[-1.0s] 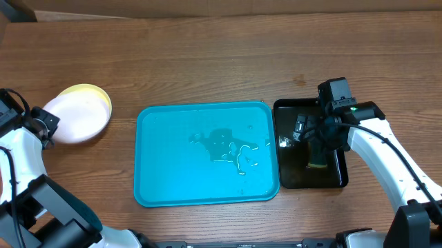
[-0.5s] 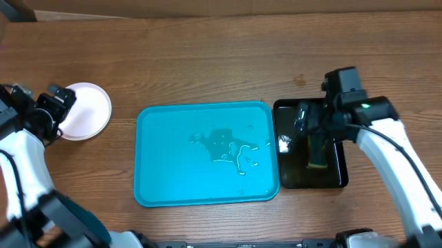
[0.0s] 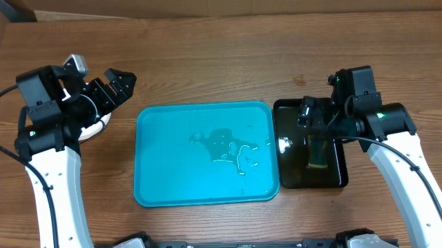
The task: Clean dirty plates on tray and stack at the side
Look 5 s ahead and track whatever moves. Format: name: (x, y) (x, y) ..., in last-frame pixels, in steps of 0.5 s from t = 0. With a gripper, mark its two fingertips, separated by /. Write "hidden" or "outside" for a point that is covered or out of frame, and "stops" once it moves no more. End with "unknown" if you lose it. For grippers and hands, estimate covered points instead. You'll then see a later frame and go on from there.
robot's left gripper: (110, 96)/(133, 77) (112, 96)/(134, 77) (112, 96)/(135, 77) (112, 96)/(135, 77) (112, 96)/(135, 77) (112, 96)/(135, 77) (112, 96)/(135, 77) (112, 95)/(137, 77) (111, 122)/(152, 124) (96, 140)/(140, 148) (112, 132)/(151, 138)
robot's right gripper: (301, 112)/(335, 122) (304, 109)/(338, 119) (391, 141)/outside (334, 136)/(373, 127) (319, 139)/(353, 134) (317, 141)/(350, 139) stops

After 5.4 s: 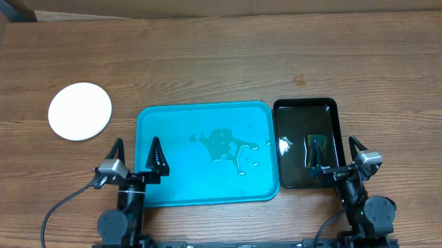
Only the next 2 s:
robot's left gripper: (121, 138)/(155, 137) (126, 147)/(159, 143) stops

